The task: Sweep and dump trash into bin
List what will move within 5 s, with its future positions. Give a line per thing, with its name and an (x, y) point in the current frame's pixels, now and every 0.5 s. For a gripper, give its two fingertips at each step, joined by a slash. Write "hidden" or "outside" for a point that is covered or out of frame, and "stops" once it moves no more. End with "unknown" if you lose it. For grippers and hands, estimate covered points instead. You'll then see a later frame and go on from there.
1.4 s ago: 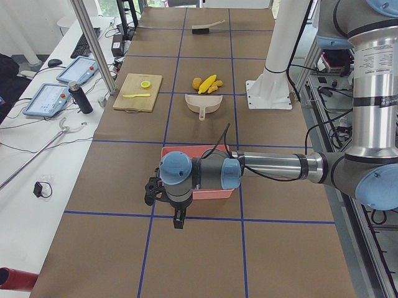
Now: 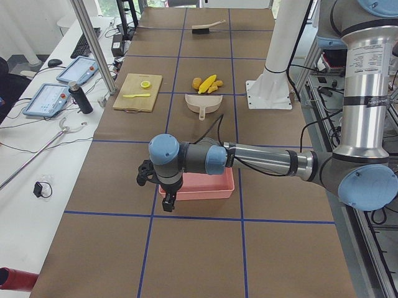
beige hand brush with black bristles: (204, 28) (204, 28) (204, 28) (204, 28) (204, 28) (204, 28) (204, 28) (204, 30) (207, 38) (209, 47) (210, 56)
robot's left gripper: (172, 208)/(179, 187) (157, 170)/(168, 154) (160, 128)/(174, 118) (172, 106)/(187, 101) (178, 101)/(193, 98) (182, 99)/(197, 97) (190, 110)/(205, 109) (199, 109)/(214, 108) (199, 110)/(214, 109) stops
robot's right gripper: (209, 5)/(208, 1) (211, 9)/(210, 3) (219, 13)/(218, 8) (220, 18)/(220, 13) (219, 23)/(219, 19) (220, 27)/(220, 22) (220, 29)/(221, 25) (221, 29)/(221, 28) (224, 35)/(224, 34) (229, 45)/(228, 43) (227, 56)/(227, 55)

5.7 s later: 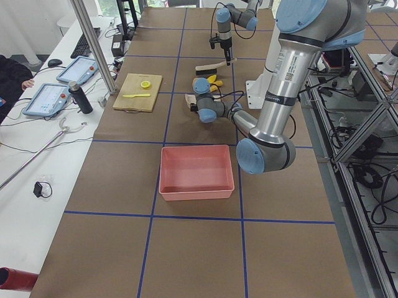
beige hand brush with black bristles: (210, 68) (212, 73) (214, 78) (215, 81) (215, 84) (215, 86) (209, 83) (201, 75) (200, 73) (199, 73) (201, 78)
yellow toy corn cob: (207, 84) (208, 87) (208, 89) (209, 92) (209, 94) stops
robot's right gripper: (230, 67)/(229, 65) (233, 71)/(232, 69) (233, 77)/(233, 75) (234, 82)/(234, 80) (234, 85)/(234, 83) (233, 87)/(233, 85) (230, 86)/(230, 84) (219, 72)/(220, 70) (210, 64)/(210, 62) (220, 71)/(219, 69) (220, 78)/(220, 75)

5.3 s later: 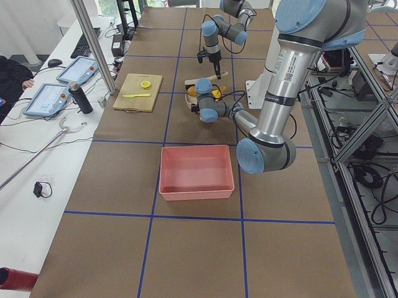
beige hand brush with black bristles: (201, 81) (202, 85) (202, 87) (196, 71) (191, 53) (195, 38) (198, 27) (199, 25) (201, 27) (203, 36) (206, 46)
robot's left gripper: (198, 113)/(212, 112) (198, 113)/(212, 112) (198, 113)/(212, 112) (198, 113)/(212, 112) (198, 113)/(211, 112) (202, 113)/(207, 113) (205, 113)/(205, 113) stops
robot's right gripper: (221, 80)/(220, 78) (222, 84)/(222, 81) (222, 86)/(221, 83) (216, 74)/(217, 72) (210, 50)/(210, 48) (212, 36)/(212, 34) (217, 27)/(217, 25) (219, 24)/(219, 22) (218, 25)/(218, 23) (218, 33)/(218, 31) (222, 46)/(223, 44)

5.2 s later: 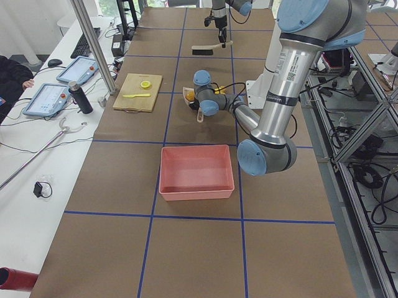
beige hand brush with black bristles: (206, 49) (214, 57) (222, 65) (228, 71) (229, 75) (229, 78) (229, 81) (228, 84) (225, 87) (222, 88) (219, 84)
beige dustpan: (201, 101) (202, 102) (202, 103) (203, 105) (204, 106) (204, 108) (205, 109) (206, 110) (209, 111) stops
brown toy potato: (192, 96) (192, 97) (192, 98) (192, 100) (193, 102) (194, 103) (195, 105) (196, 106) (199, 106) stops
robot's left gripper: (201, 113)/(201, 113) (199, 117)/(199, 117) (199, 118)/(199, 118) (199, 118)/(199, 118) (199, 121)/(199, 121) (201, 122)/(201, 122) (201, 123)/(201, 123) (203, 123)/(203, 123) (206, 125)/(206, 125) stops
robot's right gripper: (225, 49)/(226, 48) (237, 56)/(237, 54) (247, 63)/(247, 61) (249, 67)/(248, 65) (249, 71)/(248, 69) (250, 72)/(248, 70) (249, 76)/(248, 74) (246, 79)/(245, 76) (243, 83)/(242, 81) (239, 84)/(238, 82) (232, 82)/(232, 80)

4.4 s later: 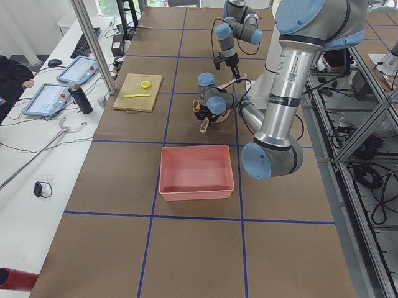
beige hand brush with black bristles: (223, 89) (220, 85) (218, 82) (218, 80) (224, 82) (230, 84) (230, 87) (224, 90) (221, 91) (222, 88) (222, 85)
robot's right gripper: (240, 84)/(239, 82) (234, 84)/(233, 82) (230, 79)/(229, 77) (237, 74)/(236, 71) (248, 75)/(247, 73) (251, 78)/(250, 76) (247, 84)/(246, 81) (239, 90)/(238, 88) (235, 87)/(234, 85) (230, 81)/(230, 79) (232, 77)/(231, 75)

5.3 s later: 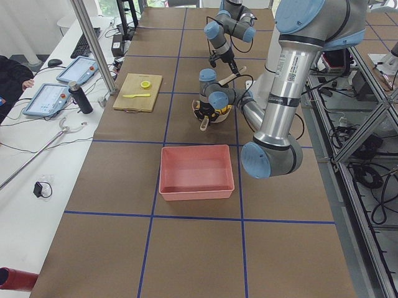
beige hand brush with black bristles: (223, 83) (228, 83) (233, 83) (234, 84) (232, 87) (230, 89) (228, 89) (226, 88) (218, 83) (210, 78) (202, 73)
robot's right gripper: (240, 77)/(239, 75) (247, 77)/(246, 75) (251, 76)/(250, 74) (253, 78)/(252, 76) (250, 81)/(249, 79) (248, 83)/(246, 81) (246, 83)/(245, 81) (244, 82)/(243, 80) (239, 79)/(238, 77) (231, 75)/(231, 72) (222, 69)/(222, 66)

